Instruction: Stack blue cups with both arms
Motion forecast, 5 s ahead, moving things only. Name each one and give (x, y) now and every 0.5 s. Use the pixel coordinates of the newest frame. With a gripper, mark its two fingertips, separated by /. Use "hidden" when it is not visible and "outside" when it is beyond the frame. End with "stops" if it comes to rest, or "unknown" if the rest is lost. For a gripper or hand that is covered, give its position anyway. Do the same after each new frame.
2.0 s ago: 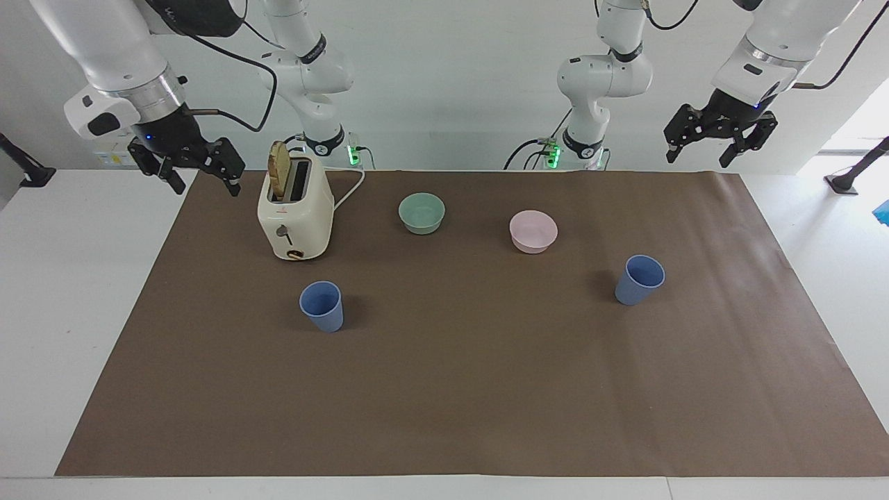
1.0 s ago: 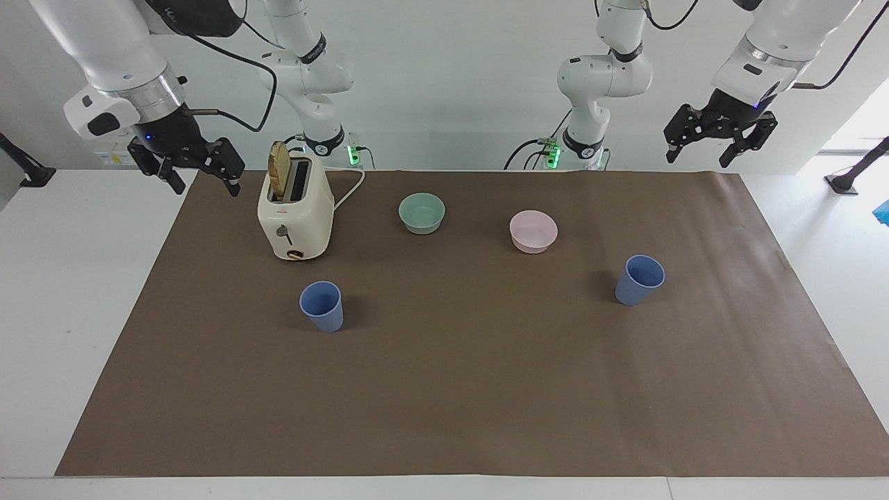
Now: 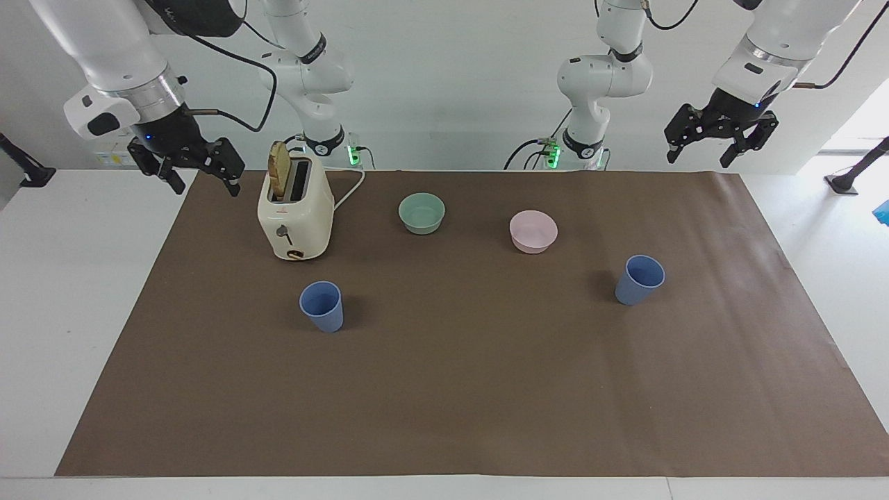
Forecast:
blue cup: (640, 279) (640, 279) (640, 279) (640, 279) (640, 279) (646, 281) (600, 272) (529, 273) (483, 288) (479, 295) (479, 299)
robot's left gripper: (674, 160)/(724, 163) (673, 199)/(719, 200) (664, 244)/(706, 244) (652, 274)/(690, 273) (651, 278)/(668, 277) (663, 281)/(665, 281) (622, 268)/(623, 267) (540, 265)/(541, 265) (498, 286)/(500, 286) (492, 295)/(493, 294) (491, 297)/(498, 296)

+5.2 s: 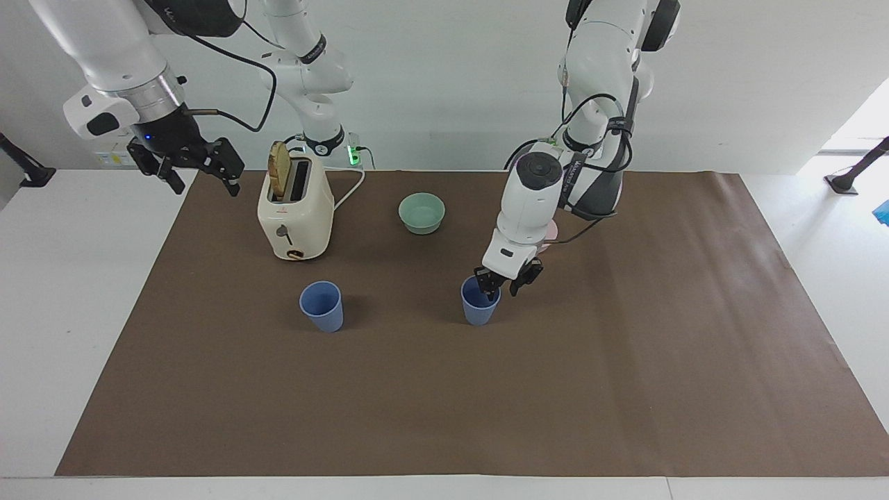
blue cup: (322, 306) (322, 306) (322, 306) (322, 306) (322, 306) (322, 306) (322, 306) (320, 309) (347, 297) (399, 285) (451, 272)
robot's left gripper: (492, 300)/(514, 296) (536, 282)/(578, 277) (596, 258)/(641, 257) (635, 228)/(682, 229) (653, 197)/(703, 199) (661, 168)/(712, 170) (672, 166)/(723, 168) (683, 165)/(733, 165) stops
robot's right gripper: (182, 190)/(234, 193) (183, 205)/(234, 207) (213, 244)/(261, 245) (246, 297)/(291, 297) (265, 303)/(308, 300) (274, 306)/(316, 301) (294, 308)/(309, 306) (300, 309)/(302, 309) (315, 298)/(317, 298) (375, 280)/(378, 280) (432, 265)/(435, 265)

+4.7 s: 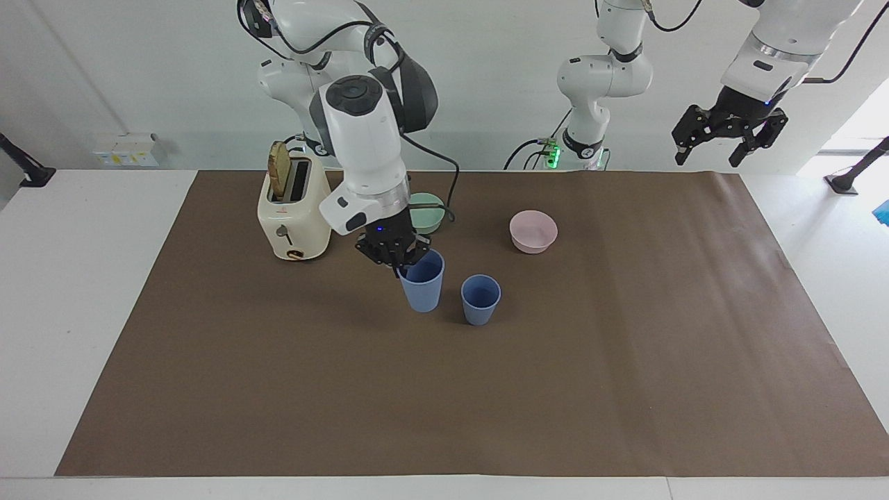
blue cup: (422, 281) (467, 268) (486, 264) (484, 269) (481, 273) (482, 280) (481, 284) (481, 288) stops
robot's right gripper: (398, 275)/(401, 275) (444, 263)/(447, 263) (467, 258)/(470, 258) (463, 264)/(465, 264) (460, 267)/(462, 267) (462, 275)/(464, 276) (460, 278)/(462, 278) (456, 280)/(465, 281) (445, 279)/(473, 282) (379, 274)/(424, 278) (303, 259)/(352, 259)

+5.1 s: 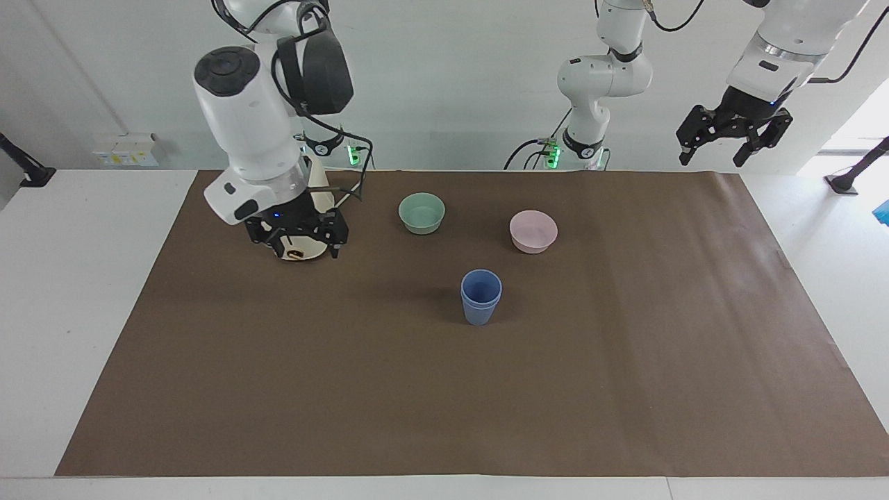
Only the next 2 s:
robot's right gripper: (285, 254)/(334, 254) (230, 214)/(283, 215) (174, 186)/(228, 191) (168, 160)/(223, 165) (177, 162)/(231, 165)

